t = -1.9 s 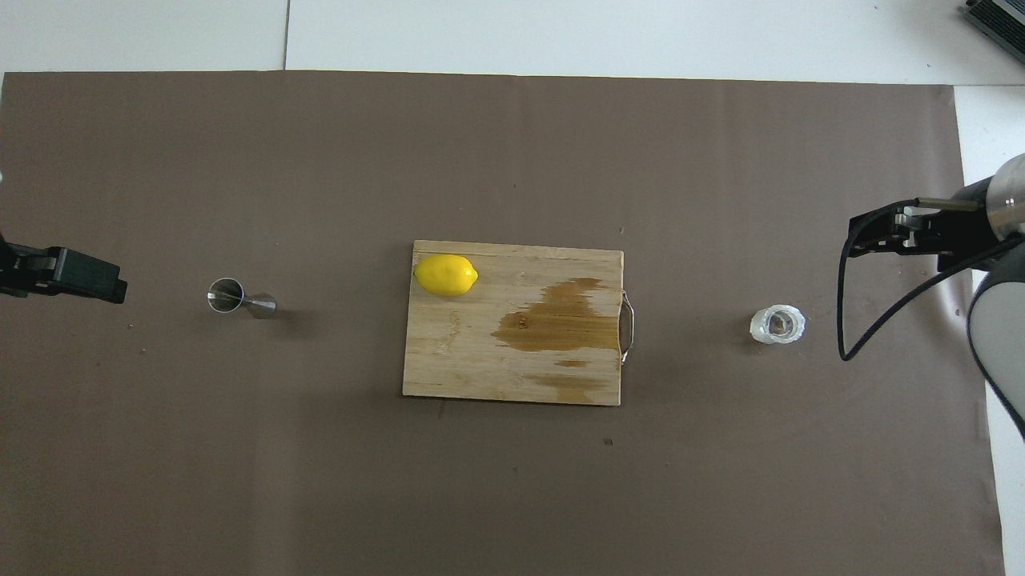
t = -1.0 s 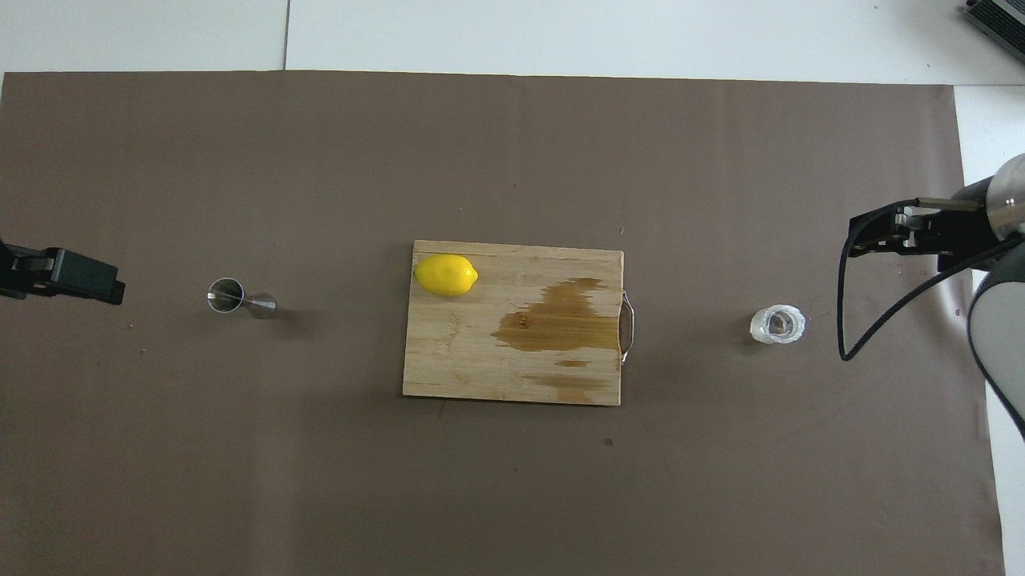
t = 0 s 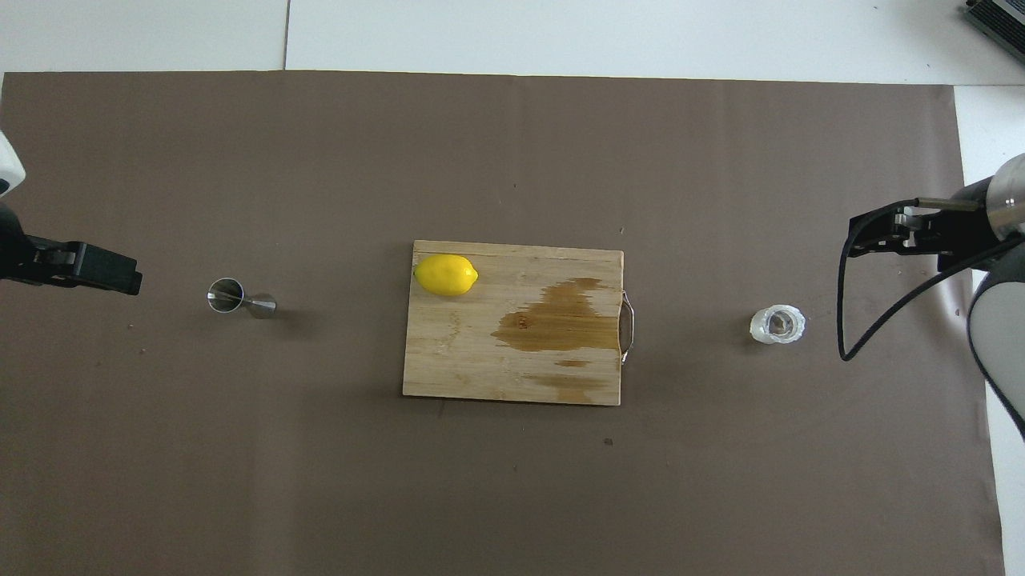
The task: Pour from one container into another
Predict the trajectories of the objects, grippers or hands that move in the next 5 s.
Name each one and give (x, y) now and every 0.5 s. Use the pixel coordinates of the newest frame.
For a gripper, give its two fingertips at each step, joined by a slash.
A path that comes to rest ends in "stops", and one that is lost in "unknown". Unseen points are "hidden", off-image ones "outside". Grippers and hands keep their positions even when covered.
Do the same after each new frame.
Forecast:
robot's left gripper: (129, 282)/(37, 274) (126, 276)/(37, 271) (142, 267)/(67, 273) (142, 274)/(81, 291) (137, 271)/(75, 289) (129, 282)/(69, 303) (147, 280)/(99, 313) (176, 269)/(140, 320) (189, 267)/(159, 322) (203, 270)/(181, 331) (219, 273)/(200, 335)

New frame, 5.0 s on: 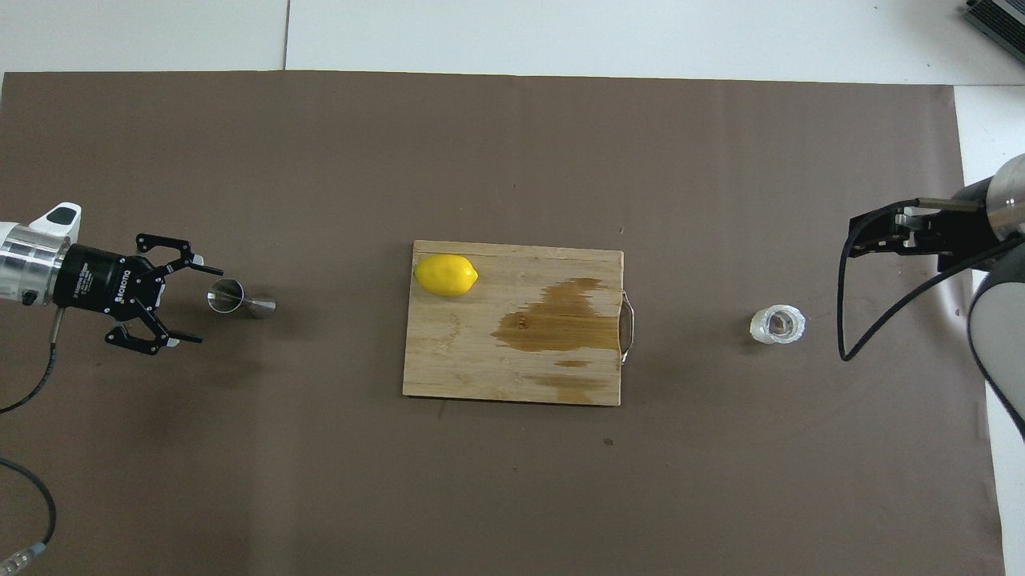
steel jigger: (240, 299) (240, 299) (240, 299) (240, 299) (240, 299) (240, 299) (240, 299) (240, 299) (241, 299) (261, 291) (352, 270)
robot's left gripper: (218, 274)/(200, 335) (228, 268)/(212, 329) (232, 262)/(219, 323) (233, 261)/(221, 322) (236, 262)/(224, 323) (240, 270)/(231, 319) (242, 274)/(234, 317) (243, 279)/(237, 312) (244, 278)/(238, 311) (263, 270)/(256, 304) (359, 245)/(352, 280)

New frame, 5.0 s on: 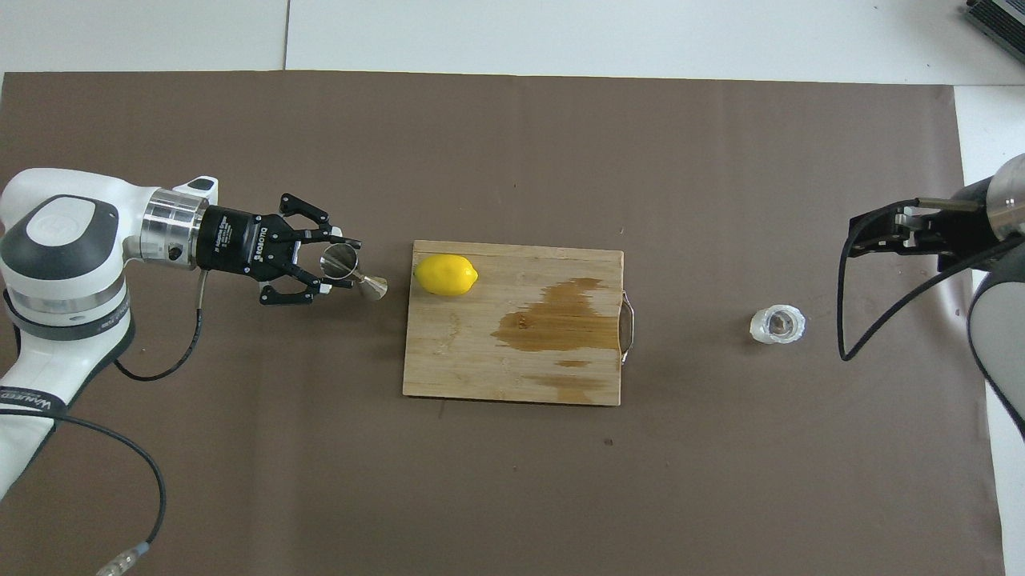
steel jigger: (351, 270) (434, 245) (514, 242) (551, 250) (552, 253) (555, 265) (558, 271) (562, 275) stops
robot's left gripper: (357, 245)/(351, 281) (436, 210)/(436, 247) (531, 206)/(539, 241) (553, 221)/(563, 254) (556, 229)/(566, 262) (560, 243)/(568, 276) (563, 247)/(570, 280) (568, 252)/(574, 285) (568, 247)/(575, 295) (578, 237)/(586, 303) (556, 218)/(562, 294)

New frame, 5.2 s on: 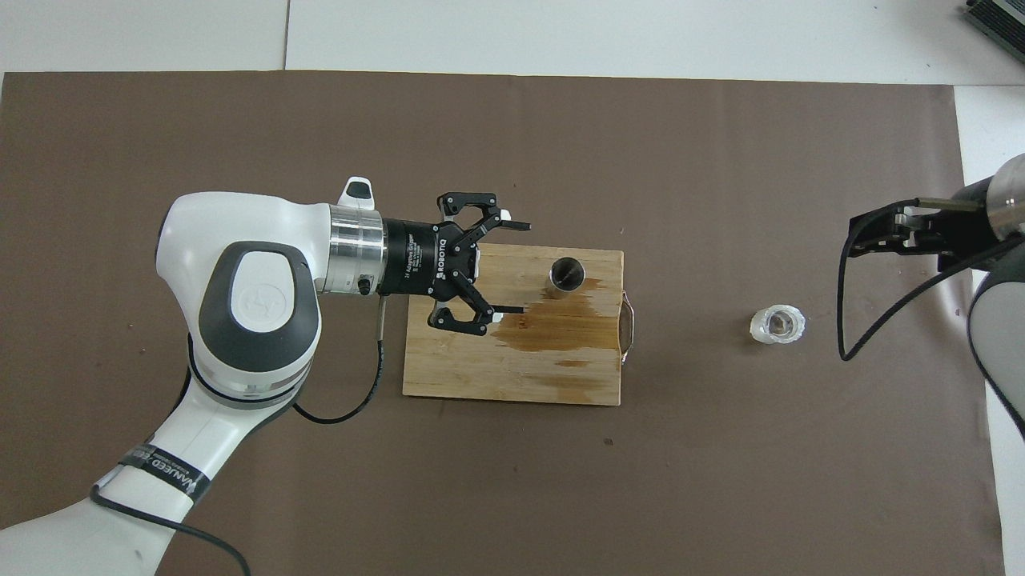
small clear glass: (777, 325) (777, 325) (777, 325) (777, 325) (777, 325) (777, 325) (777, 325) (776, 329) (774, 333) (769, 330) (747, 315)
robot's left gripper: (524, 226)/(519, 302) (459, 253)/(431, 320) (427, 248)/(379, 299) (335, 237)/(267, 264) (185, 233)/(110, 250) (122, 269)/(33, 286) (112, 273)/(20, 291) (119, 269)/(29, 286) (118, 269)/(28, 286) (112, 277)/(21, 295) (101, 284)/(7, 302)
robot's right gripper: (941, 261)/(855, 248) (941, 264)/(855, 251) (933, 274)/(857, 297) (878, 290)/(846, 351) (816, 289)/(819, 353) (791, 295)/(805, 351) (788, 305)/(800, 360) (780, 307)/(790, 360) (775, 318)/(779, 346) (769, 316)/(772, 344) (751, 307)/(752, 335)

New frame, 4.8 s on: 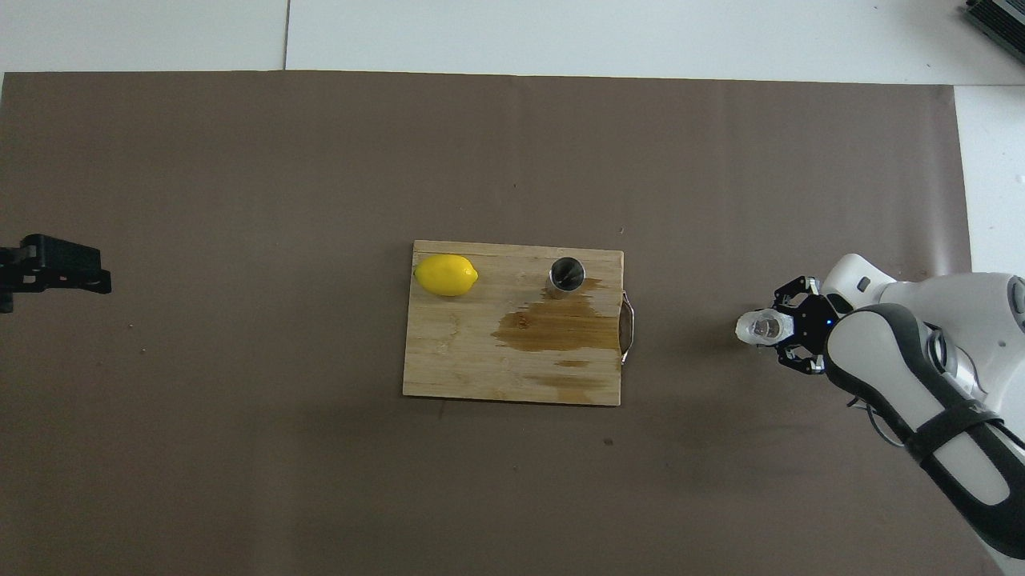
small clear glass: (764, 326) (727, 301) (685, 278) (644, 265) (618, 265) (601, 267) hidden hidden hidden (605, 255) (604, 255)
robot's right gripper: (763, 313)/(765, 341) (732, 293)/(732, 322) (686, 267)/(680, 297) (653, 253)/(644, 284) (631, 252)/(626, 284) (618, 247)/(616, 279) (619, 240)/(621, 272) (613, 240)/(617, 273) stops

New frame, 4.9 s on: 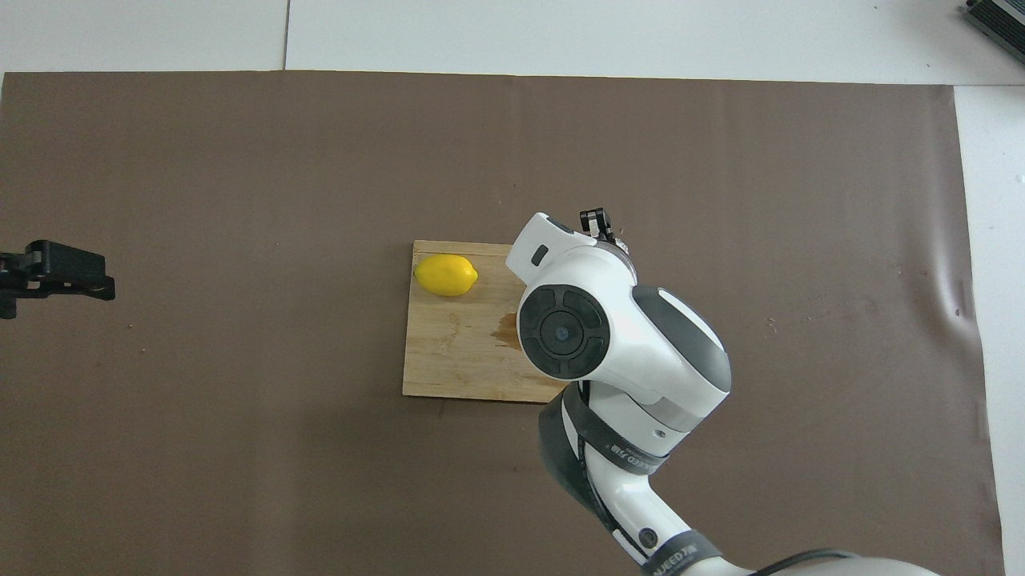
small clear glass: (604, 254) (602, 256) (605, 254) (605, 250) (608, 250) (609, 250) (615, 250) (618, 250) hidden (693, 273) (752, 309)
robot's right gripper: (610, 238)/(616, 270) (608, 239)/(614, 270) (611, 237)/(617, 270) (609, 230)/(618, 262) (606, 231)/(617, 262) (610, 230)/(621, 261) (619, 226)/(629, 258) (617, 238)/(622, 272) (644, 241)/(646, 274) (708, 253)/(709, 283) (758, 295)/(759, 324)

